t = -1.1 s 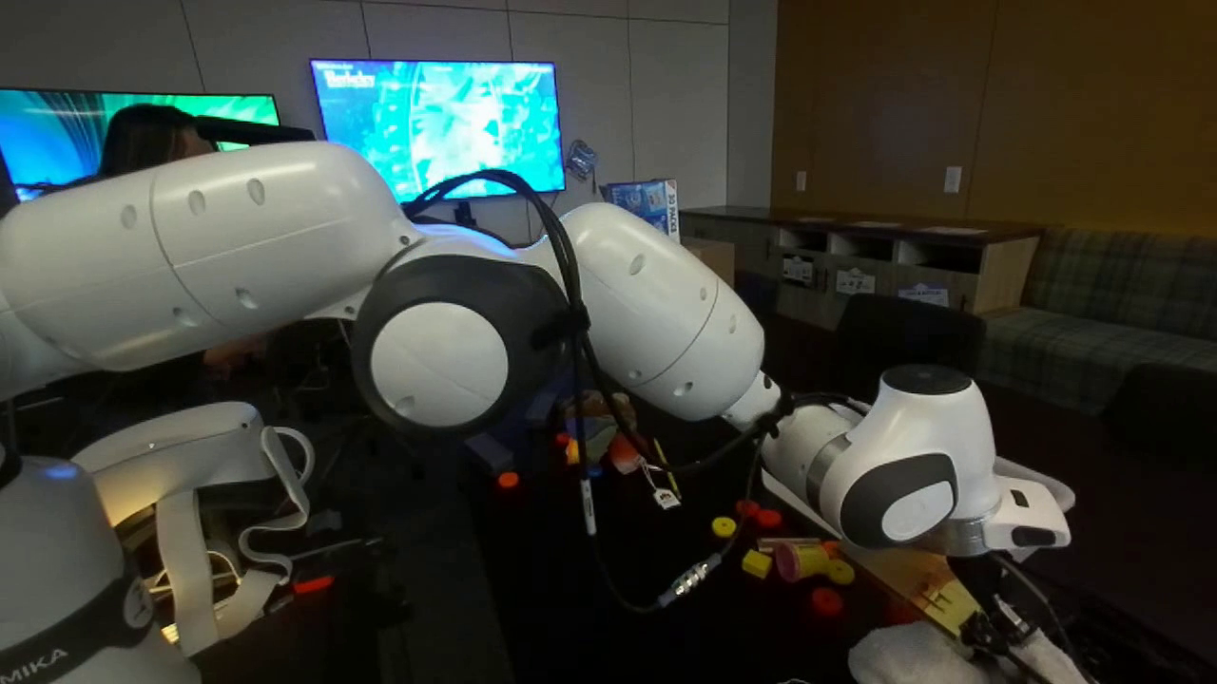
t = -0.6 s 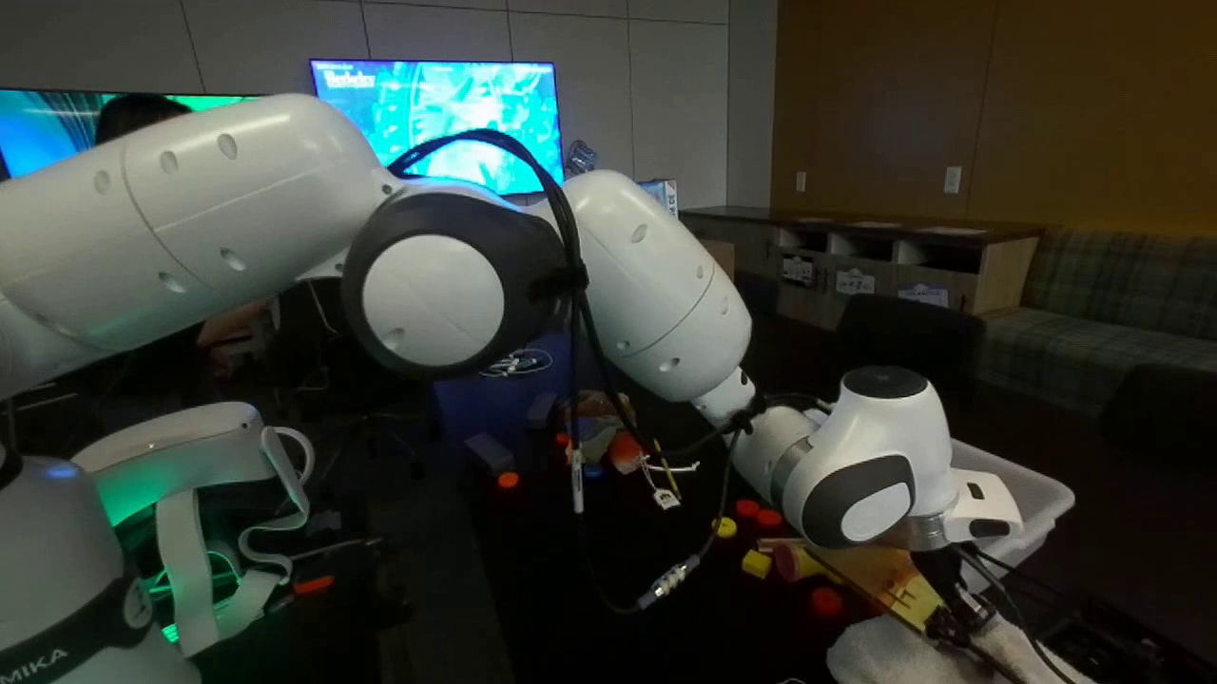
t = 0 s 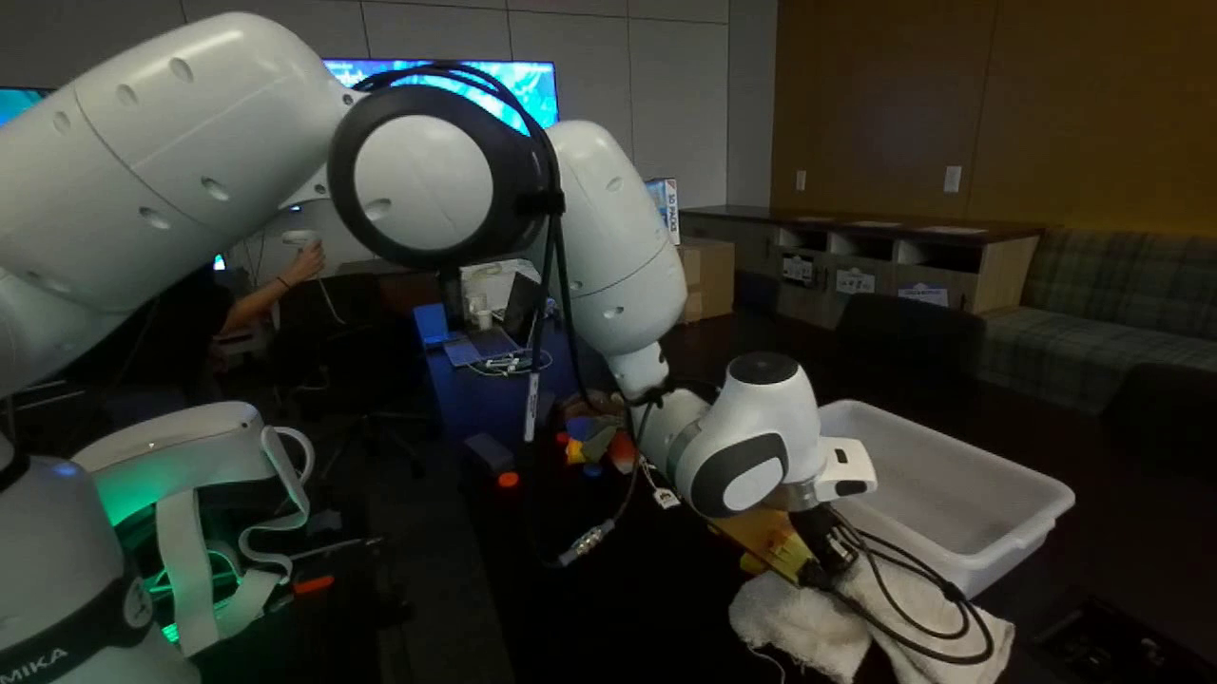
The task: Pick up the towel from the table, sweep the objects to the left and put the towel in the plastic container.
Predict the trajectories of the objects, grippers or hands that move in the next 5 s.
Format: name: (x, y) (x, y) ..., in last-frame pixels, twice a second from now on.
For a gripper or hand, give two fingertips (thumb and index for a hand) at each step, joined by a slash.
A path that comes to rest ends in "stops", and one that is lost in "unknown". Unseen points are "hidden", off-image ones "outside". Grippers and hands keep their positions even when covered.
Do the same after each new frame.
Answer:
white towel: (869, 625) (777, 587) (686, 549) (614, 520) (656, 548) (759, 613) (795, 626) (795, 630) (804, 609) (815, 586) (816, 561)
red toy strawberry: (753, 562) (726, 535) (699, 508) (677, 486) (677, 486) (677, 486) hidden hidden hidden hidden (675, 486)
yellow bottle cap: (723, 526) (746, 530) (770, 533) (789, 536) (789, 536) (789, 536) hidden hidden hidden hidden hidden
operator's hand: (306, 247)/(321, 249) (303, 233)/(317, 235) (301, 219)/(313, 220) (293, 208)/(305, 211) (282, 216)/(296, 219) (311, 231)/(326, 234) (335, 253)/(349, 255) (356, 267)/(369, 271) outside outside outside
gripper: (825, 580)/(812, 572) (713, 541)/(704, 533) (627, 505)/(620, 498) (597, 478)/(592, 472) (666, 508)/(658, 500) (779, 559)/(768, 549) (817, 579)/(805, 571) (821, 589)/(809, 581) (814, 564)/(804, 558) (825, 540)/(816, 534) (812, 523)/(804, 517)

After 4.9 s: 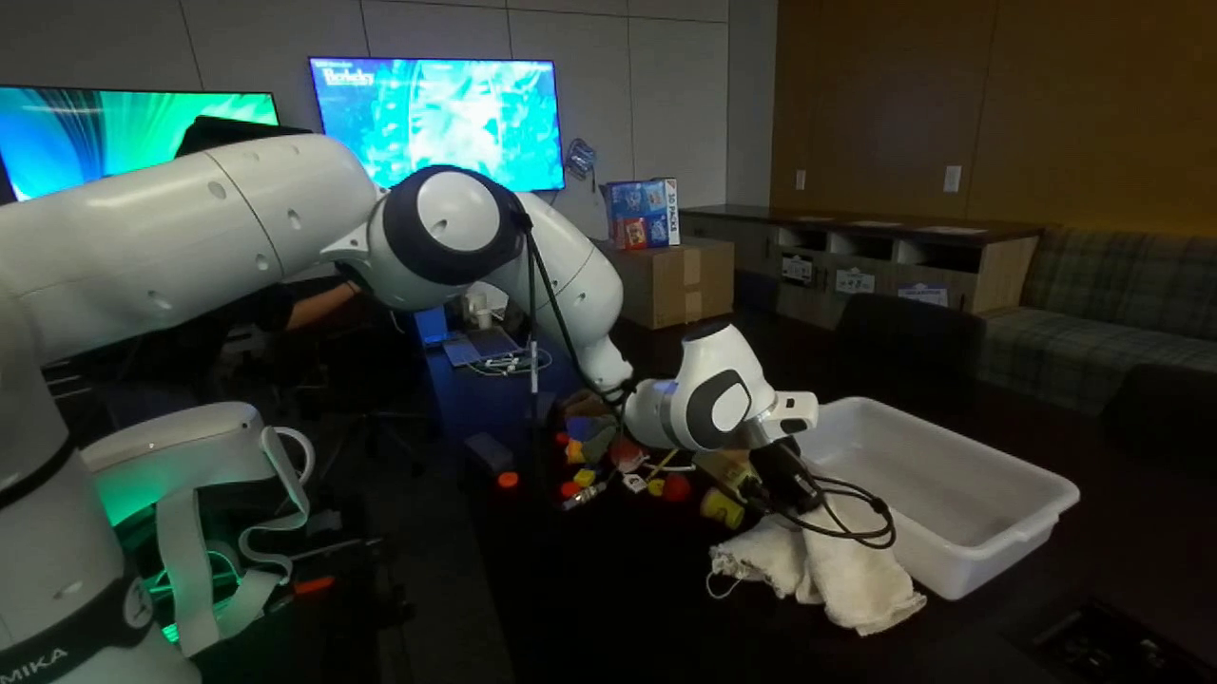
white towel: (823, 566) (770, 523) (711, 483) (658, 453) (639, 410) (678, 383) (765, 392) (853, 402) (916, 504) stops
yellow tub with pink lid: (723, 507) (683, 501) (644, 496) (624, 494) (633, 490) (639, 488) (634, 491) (630, 494) (629, 495) (637, 490) (629, 496)
red toy strawberry: (677, 486) (660, 484) (627, 482) (595, 481) stops
operator's hand: outside outside outside (342, 201)/(354, 201) (348, 180)/(359, 181) (378, 165)/(390, 167) (429, 177)/(443, 180) (480, 188)/(496, 192) (469, 217)/(482, 223) (329, 335)/(334, 350) (319, 336)/(323, 352)
gripper: (817, 526)/(809, 521) (752, 489)/(745, 485) (671, 458)/(665, 455) (617, 433)/(611, 429) (617, 372)/(611, 369) (673, 304)/(667, 301) (783, 277)/(775, 274) (868, 316)/(858, 314) (937, 369)/(910, 363) (994, 402)/(937, 392) (972, 446)/(899, 425)

